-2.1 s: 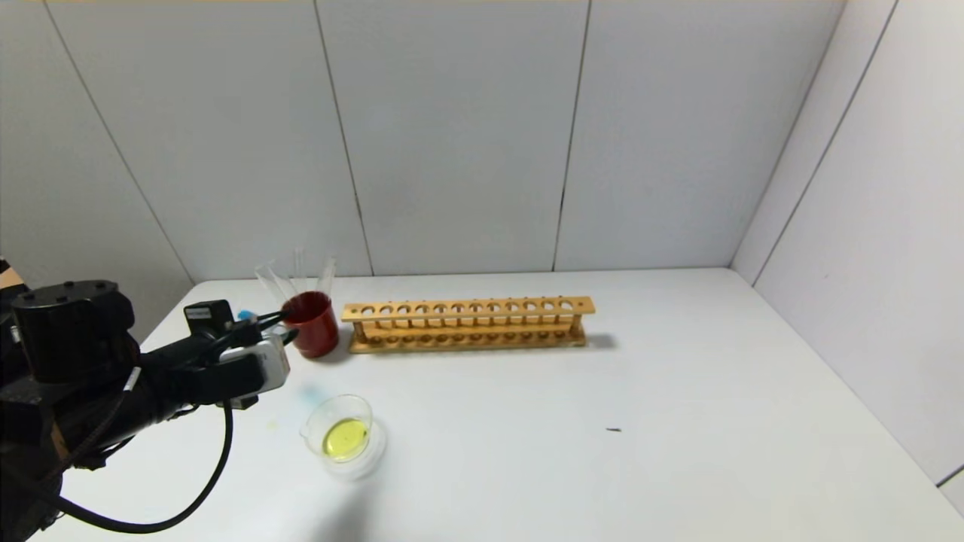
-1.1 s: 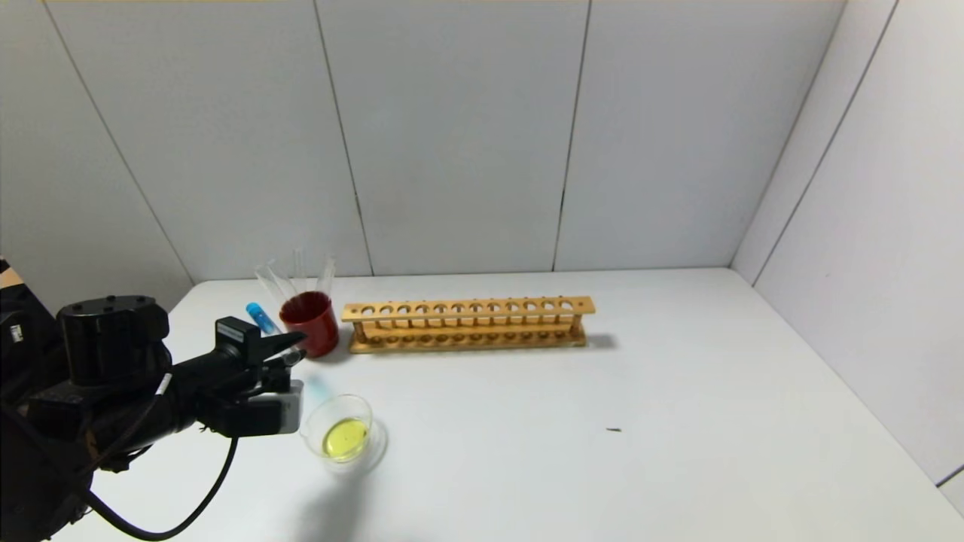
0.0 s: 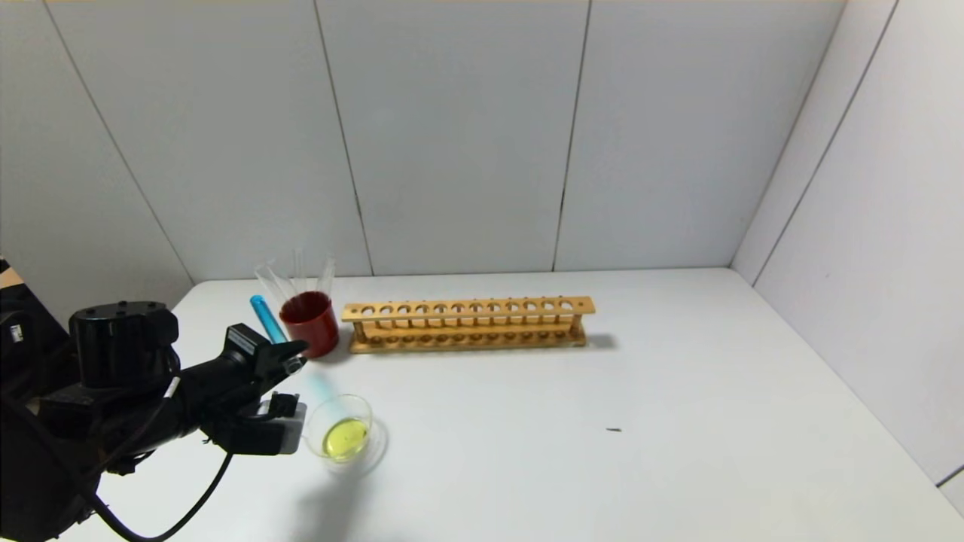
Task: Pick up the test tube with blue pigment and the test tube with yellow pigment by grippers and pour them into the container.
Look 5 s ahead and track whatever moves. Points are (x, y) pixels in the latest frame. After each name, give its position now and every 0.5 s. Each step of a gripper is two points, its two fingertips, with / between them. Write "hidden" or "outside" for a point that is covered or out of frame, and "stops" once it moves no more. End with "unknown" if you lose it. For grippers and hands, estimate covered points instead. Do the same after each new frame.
test tube with blue pigment: (277, 333) (285, 341) (288, 348) (290, 346) (293, 345) (297, 343) (295, 341) (303, 333) (301, 322) (293, 309) (249, 277)
robot's left gripper: (305, 353)/(303, 364) (314, 363)/(311, 372) (314, 376)/(310, 386) (319, 373)/(314, 382) (322, 372)/(317, 381) (321, 371)/(317, 380) (319, 368)/(314, 376) (331, 364)/(325, 372) (331, 363)/(325, 371) (322, 337)/(317, 345) (244, 250)/(248, 262)

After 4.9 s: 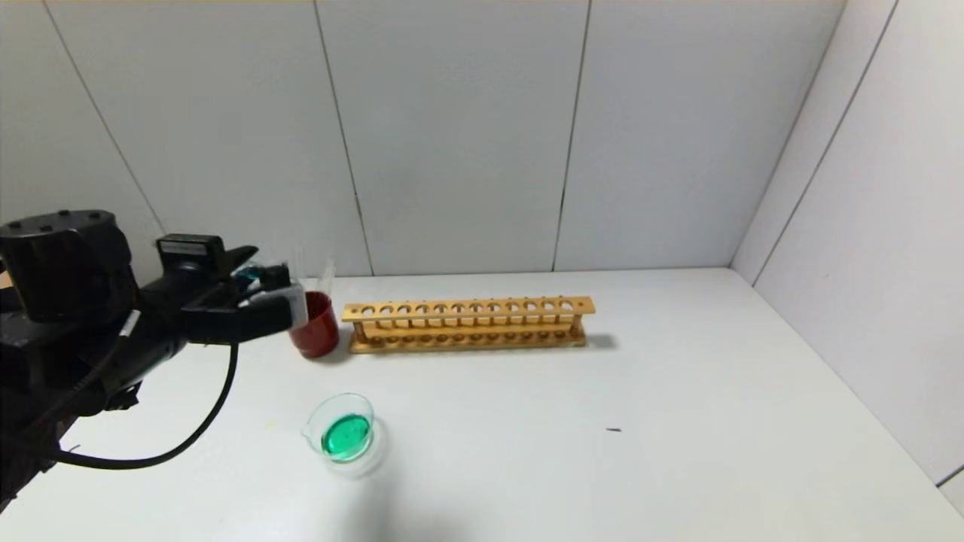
test tube with blue pigment: (249, 277) hidden (264, 239) (295, 252) (303, 272) (303, 285) (304, 291) (305, 296) stops
robot's left gripper: (255, 259)/(257, 271) (226, 223)/(238, 232) (271, 202)/(283, 207) (302, 214)/(312, 218) (306, 240)/(316, 243) (310, 256)/(319, 259) (301, 246)/(325, 253) (280, 234)/(341, 252) (256, 187)/(325, 210) (33, 120)/(163, 152) outside

